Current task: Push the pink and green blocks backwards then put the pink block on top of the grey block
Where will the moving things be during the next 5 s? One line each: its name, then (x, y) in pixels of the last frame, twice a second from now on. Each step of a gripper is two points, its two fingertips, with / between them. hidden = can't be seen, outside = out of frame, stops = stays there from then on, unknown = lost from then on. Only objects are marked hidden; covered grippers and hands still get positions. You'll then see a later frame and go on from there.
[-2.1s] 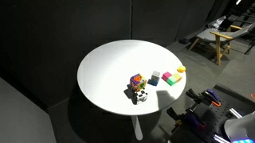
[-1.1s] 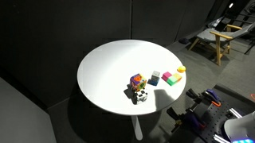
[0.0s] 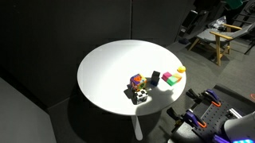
gripper: (188, 34)/(181, 37) (186, 40)/(176, 43) (187, 45)/(177, 47) (186, 46)/(177, 49) (186, 46)/(177, 49) (187, 50)/(178, 53) (189, 55)/(179, 57) (190, 59)/(180, 62) (192, 64)/(182, 68) (193, 68)/(184, 72) (193, 71)/(185, 76)

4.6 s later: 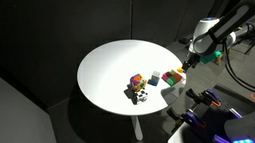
pink block: (167, 77) (167, 77) (167, 77) (167, 77) (167, 77) (167, 77) (167, 77) (167, 77) (165, 76) (164, 74) (162, 73)
green block: (172, 81) (172, 81) (172, 81) (172, 81) (172, 81) (172, 81) (172, 81) (172, 81) (171, 80) (168, 78) (166, 76)
gripper: (193, 68)/(185, 73) (193, 72)/(185, 77) (191, 74)/(184, 79) (191, 74)/(184, 79) (190, 76)/(183, 81) (189, 77)/(183, 82) (188, 78)/(181, 83) (186, 78)/(179, 84) (183, 77)/(177, 82) (179, 74)/(173, 80) (177, 72)/(171, 77)

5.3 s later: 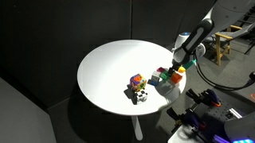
pink block: (161, 71) (159, 70) (157, 69) stops
green block: (165, 75) (163, 74) (161, 73) stops
gripper: (176, 71)/(170, 76) (174, 69)/(168, 74) (173, 68)/(166, 73) (172, 68)/(166, 73) (171, 68)/(165, 73) (170, 67)/(164, 71) (168, 65)/(161, 69) (165, 63)/(158, 66) (164, 63)/(157, 66) (163, 63)/(155, 66) (161, 65)/(154, 68)

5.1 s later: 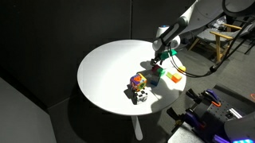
pink block: (156, 69) (156, 69) (156, 68) (157, 65) (160, 63) (165, 62) (168, 63) (170, 63) (170, 63) (169, 64) (167, 65)
gripper: (161, 65)/(153, 68) (159, 66)/(155, 69) (158, 65)/(154, 67) (160, 62)/(155, 65) (162, 60)/(158, 63) (167, 59)/(163, 62) (170, 59)/(168, 63) (172, 60)/(170, 64) (172, 60)/(170, 64) (171, 60)/(169, 65) (168, 61)/(167, 66)

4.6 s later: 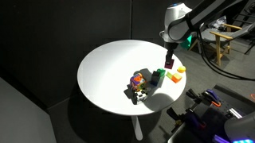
pink block: (169, 64) (166, 66) (163, 68) (161, 69) (160, 70) (160, 70) (159, 71) stops
gripper: (171, 60)/(169, 65) (167, 62)/(166, 66) (164, 64)/(163, 68) (162, 66)/(161, 70) (161, 66)/(160, 71) (161, 66)/(159, 71) (160, 67)/(158, 71) (159, 68)/(157, 72) (159, 67)/(157, 73) (159, 65)/(157, 73) (160, 64)/(157, 72)

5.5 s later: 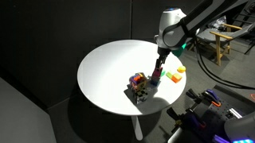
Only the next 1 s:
gripper: (163, 64)/(159, 71) (168, 64)/(161, 70) (175, 64)/(167, 70)

